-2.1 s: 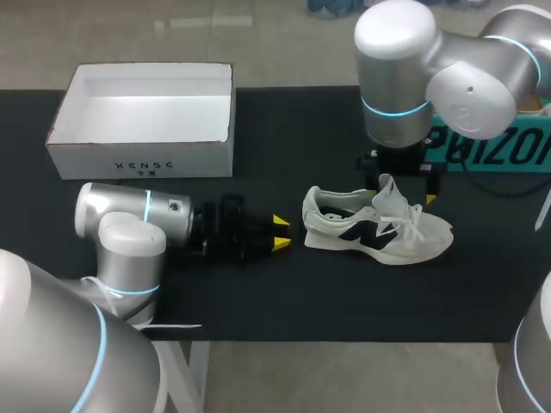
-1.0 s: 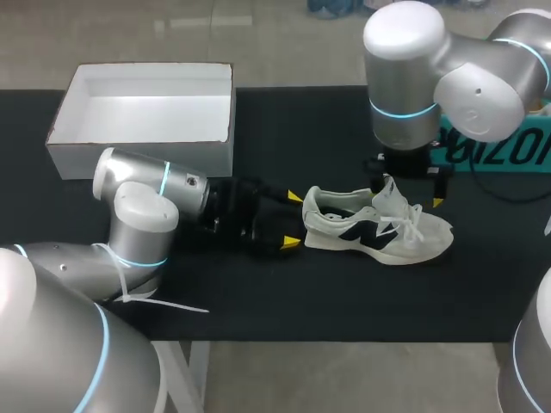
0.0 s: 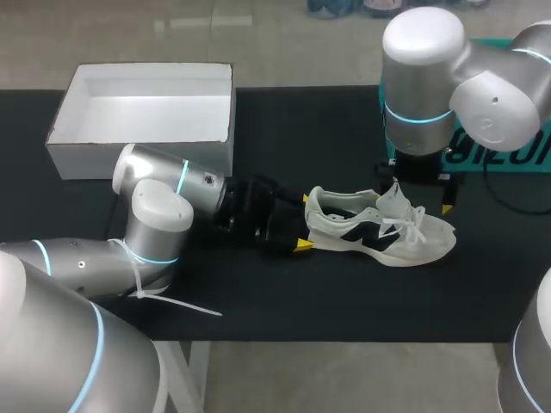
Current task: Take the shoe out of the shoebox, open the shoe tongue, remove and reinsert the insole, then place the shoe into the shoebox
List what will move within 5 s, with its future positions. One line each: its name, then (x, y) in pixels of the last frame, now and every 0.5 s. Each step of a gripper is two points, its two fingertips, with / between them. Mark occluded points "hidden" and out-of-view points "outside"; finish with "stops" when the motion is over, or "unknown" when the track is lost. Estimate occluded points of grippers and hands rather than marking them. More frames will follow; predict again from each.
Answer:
robot's right gripper: (395, 205)/(439, 210) (389, 200)/(435, 204) (381, 202)/(427, 204) (404, 201)/(419, 203) (415, 203)/(420, 204) (369, 191)/(409, 187) (339, 215)/(381, 189) (345, 233)/(371, 192) (364, 233)/(368, 192) (368, 205)/(368, 200) (362, 195)/(362, 195)

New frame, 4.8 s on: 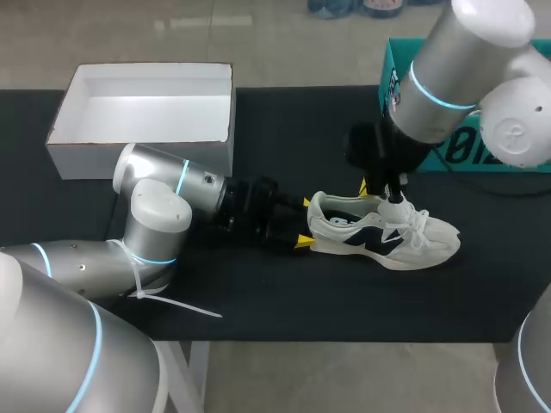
robot's right gripper: (366, 197)/(366, 196) (365, 203)/(365, 203) (373, 207)/(373, 207) (370, 209)/(370, 209) (365, 214)/(365, 214) (368, 217)/(368, 217) (368, 225)/(370, 214) (367, 234)/(369, 219) (361, 239)/(362, 226) (362, 234)/(362, 233) (361, 231)/(361, 230)

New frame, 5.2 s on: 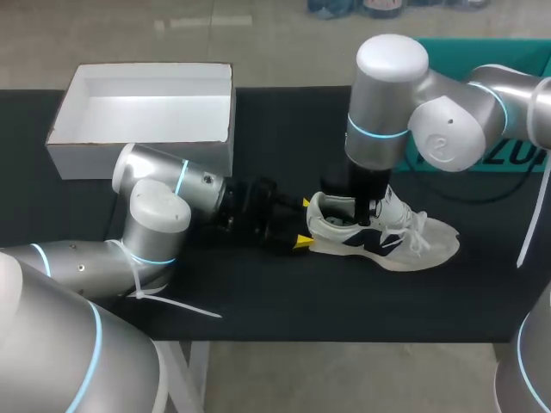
black insole: (381, 232) (381, 229) (385, 224) (382, 219) (374, 210) (363, 198) (353, 185) (350, 165) (349, 143) (359, 112) (363, 109)
robot's right gripper: (360, 227)/(360, 226) (363, 215)/(363, 215) (377, 210)/(378, 210) (376, 204)/(376, 203) (350, 202)/(351, 201) (338, 174)/(338, 173) (341, 158)/(341, 158) (339, 154)/(339, 153) (349, 123)/(350, 122) (364, 94)/(364, 93) (382, 84)/(382, 83)

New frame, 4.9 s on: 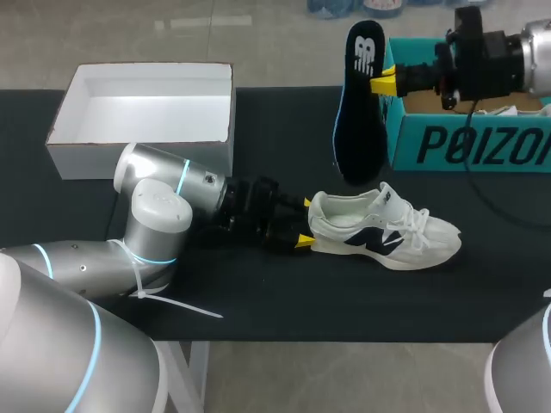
black insole: (361, 108) (371, 113) (375, 115) (375, 114) (375, 114) (377, 113) (380, 111) (383, 109) (386, 113) (389, 117) (391, 120)
robot's left gripper: (317, 217)/(314, 242) (317, 217)/(314, 242) (317, 217)/(314, 242) (311, 211)/(308, 245) (291, 205)/(282, 241) (292, 180)/(278, 214) (299, 174)/(285, 207) (301, 174)/(287, 207) (312, 165)/(298, 199) (353, 162)/(340, 197) (364, 183)/(355, 212)
robot's right gripper: (372, 85)/(372, 84) (391, 95)/(391, 94) (387, 90)/(387, 89) (387, 90)/(387, 90) (387, 91)/(387, 90) (387, 91)/(387, 90) (387, 90)/(387, 90) (395, 85)/(395, 85) (404, 94)/(404, 93) stops

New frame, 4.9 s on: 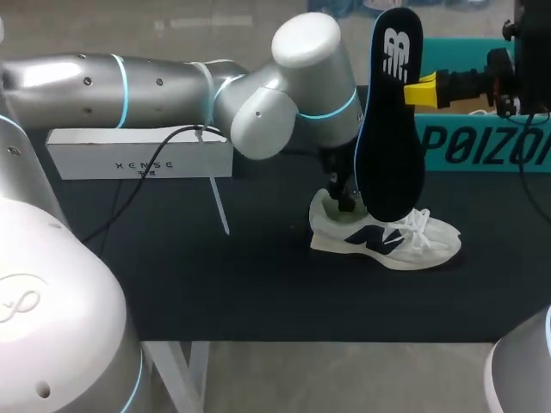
white sneaker: (385, 231) (381, 229) (375, 224) (357, 213) (350, 223) (349, 235) (354, 237) stops
robot's left gripper: (364, 178)/(353, 212) (362, 203)/(359, 213) (357, 198)/(357, 199) (354, 173)/(352, 174) (359, 192)/(357, 193) (363, 209)/(362, 209) (389, 196)/(366, 196) (374, 135)/(330, 144) (348, 126)/(308, 149) (339, 122)/(307, 156) (314, 150)/(288, 183)

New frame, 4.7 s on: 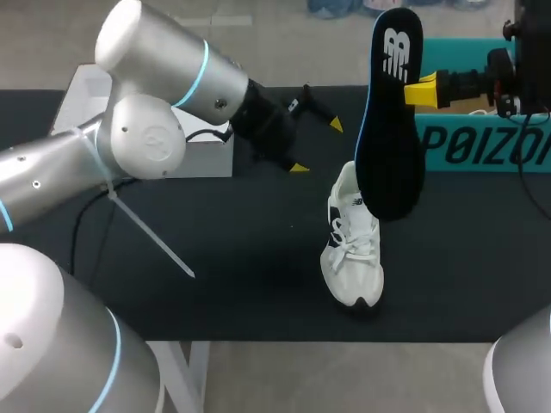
black insole: (391, 120) (391, 120) (391, 120) (411, 121) (432, 122) (424, 131) (409, 142) (394, 147) (384, 152) (376, 157) (374, 155)
robot's left gripper: (338, 131)/(308, 166) (302, 148)/(282, 182) (316, 140)/(314, 176) (342, 131)/(342, 164) (349, 127)/(347, 161) (349, 127)/(347, 161) (351, 143)/(348, 172) (356, 159)/(350, 181) (366, 162)/(358, 181) (377, 153)/(370, 169) (374, 159)/(373, 161)
robot's right gripper: (405, 95)/(405, 94) (405, 95)/(405, 94) (405, 95)/(405, 94) (405, 95)/(405, 94) (432, 94)/(433, 93) (450, 114)/(450, 114) (422, 120)/(423, 121) (396, 118)/(396, 118) (389, 122)/(389, 122) (375, 132)/(376, 133) (368, 132)/(369, 132)

